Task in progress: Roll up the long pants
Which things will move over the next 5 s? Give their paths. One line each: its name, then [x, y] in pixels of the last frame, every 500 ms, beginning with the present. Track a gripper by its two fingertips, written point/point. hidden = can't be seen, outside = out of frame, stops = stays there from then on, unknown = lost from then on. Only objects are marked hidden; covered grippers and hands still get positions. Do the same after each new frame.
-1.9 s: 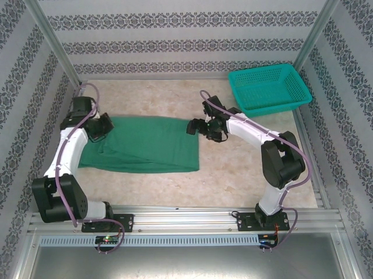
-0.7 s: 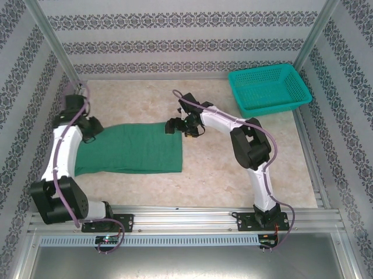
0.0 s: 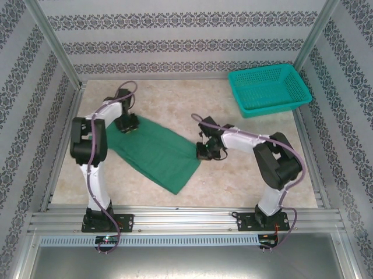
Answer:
green long pants: [152, 151] [172, 141] [173, 141] [174, 141] [174, 141] [174, 141] [180, 139] [181, 138] stops
robot's left gripper: [130, 131]/[134, 130] [171, 116]/[178, 115] [150, 95]/[171, 96] [166, 158]/[178, 175] [156, 146]/[171, 161] [174, 126]/[174, 126] [182, 124]/[184, 124] [165, 146]/[177, 159] [161, 167]/[172, 183] [160, 172]/[168, 186] [167, 180]/[167, 180]
robot's right gripper: [200, 159]/[200, 159] [192, 182]/[199, 181] [194, 161]/[215, 162] [211, 157]/[232, 161] [219, 152]/[238, 158] [232, 154]/[233, 155] [234, 154]/[236, 155] [224, 157]/[241, 163] stops

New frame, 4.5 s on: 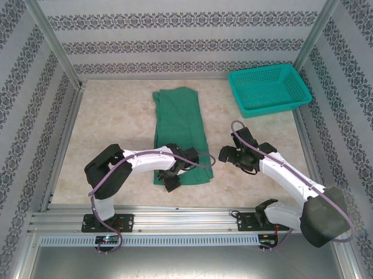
green long pants: [181, 138] [183, 137] [185, 136] [186, 135] [186, 135] [188, 133] [189, 131] [189, 131] [188, 132] [188, 134] [188, 141]
robot's left gripper: [160, 172]/[168, 187] [167, 180]/[167, 180] [183, 172]/[184, 173] [181, 173]/[183, 174] [180, 175]/[181, 175] [181, 164]/[182, 164] [179, 158]/[179, 159] [179, 159]/[180, 160] [180, 158]/[180, 159] [183, 165]/[184, 166] [181, 188]/[184, 191]
robot's right gripper: [224, 157]/[241, 163] [224, 157]/[241, 163] [227, 156]/[238, 160] [210, 167]/[224, 174] [214, 168]/[214, 168] [219, 151]/[219, 152] [220, 150]/[228, 154] [210, 172]/[210, 172] [203, 174]/[203, 174] [222, 153]/[222, 153] [227, 157]/[237, 160]

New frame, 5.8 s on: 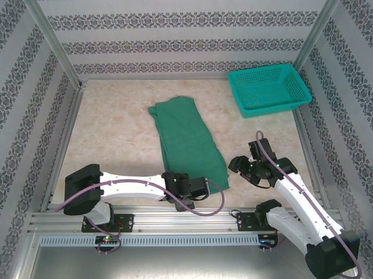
green long pants: [189, 149] [189, 149] [189, 147] [189, 142] [189, 139] [188, 141] [188, 144] [188, 143] [187, 141] [185, 138] [183, 135]
robot's left gripper: [184, 182]/[188, 202] [192, 178]/[195, 197] [194, 192]/[194, 196] [202, 180]/[202, 180] [205, 169]/[206, 169] [202, 174]/[202, 174] [201, 178]/[201, 178] [202, 179]/[202, 179] [201, 176]/[202, 176] [184, 163]/[189, 165] [179, 147]/[189, 158]
robot's right gripper: [231, 168]/[241, 174] [231, 164]/[240, 172] [230, 166]/[239, 173] [228, 167]/[237, 175] [223, 163]/[233, 173] [219, 159]/[230, 172] [217, 175]/[229, 190] [219, 166]/[230, 179] [221, 161]/[222, 162] [215, 149]/[216, 150] [208, 144]/[209, 144]

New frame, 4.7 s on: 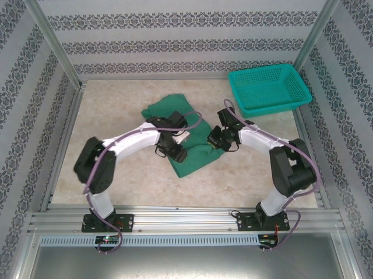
green long pants: [184, 135] [182, 134] [182, 134] [180, 135] [182, 148] [182, 146] [180, 149] [176, 148] [172, 147] [170, 145] [168, 143]
robot's left gripper: [172, 154]/[181, 160] [187, 156]/[194, 169] [184, 156]/[191, 173] [191, 164]/[191, 164] [192, 176]/[193, 176] [193, 167]/[194, 167] [190, 171]/[190, 171] [184, 177]/[186, 176] [176, 162]/[184, 170] [180, 167]/[187, 175] [172, 161]/[178, 166]
robot's right gripper: [210, 143]/[211, 144] [207, 144]/[208, 145] [206, 144]/[207, 145] [207, 144]/[208, 145] [213, 112]/[226, 122] [218, 133]/[231, 142] [208, 152]/[220, 162] [206, 150]/[207, 151] [200, 146]/[201, 147] [198, 145]/[199, 146] [192, 133]/[204, 141]

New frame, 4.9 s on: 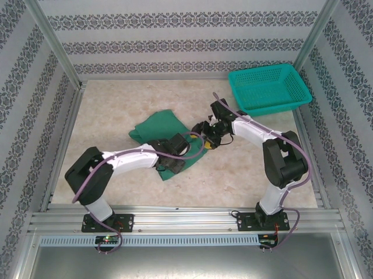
green long pants: [168, 144] [166, 143] [164, 142] [161, 142] [165, 143] [169, 144] [168, 154] [162, 157] [156, 157] stops
robot's left gripper: [172, 160]/[179, 166] [172, 160]/[178, 163] [172, 160]/[179, 163] [173, 158]/[186, 174] [171, 155]/[182, 172] [180, 162]/[181, 163] [183, 170]/[184, 170] [177, 156]/[178, 155] [160, 172]/[161, 171] [159, 167]/[160, 166] [155, 164]/[157, 164]
robot's right gripper: [192, 137]/[203, 145] [198, 144]/[198, 145] [185, 145]/[186, 145] [184, 147]/[185, 147] [186, 151]/[187, 151] [193, 146]/[195, 147] [202, 130]/[208, 136] [193, 136]/[202, 142] [174, 147]/[187, 154] [165, 149]/[181, 151] [173, 147]/[191, 147]

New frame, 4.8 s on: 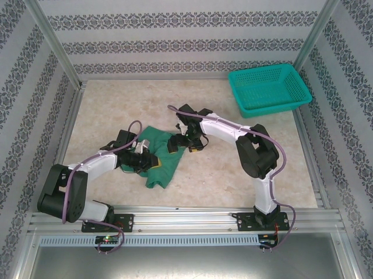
green long pants: [154, 156] [160, 158] [165, 160] [170, 161] [176, 162] [173, 159] [169, 159] [167, 159] [163, 159] [180, 152] [185, 150]
robot's left gripper: [158, 166]/[160, 165] [166, 165]/[168, 166] [172, 177]/[173, 178] [172, 180]/[174, 181] [179, 181]/[181, 182] [185, 170]/[186, 169] [185, 167]/[186, 166] [184, 167]/[185, 166] [182, 164]/[183, 163] [186, 163]/[189, 163] [188, 151]/[194, 159]
robot's right gripper: [173, 152]/[191, 151] [173, 137]/[190, 137] [176, 151]/[194, 151] [194, 169]/[195, 169] [195, 164]/[210, 166] [196, 159]/[214, 163] [184, 158]/[201, 163] [182, 158]/[197, 164] [180, 154]/[182, 156] [200, 157]/[202, 158] [206, 163]/[208, 165]

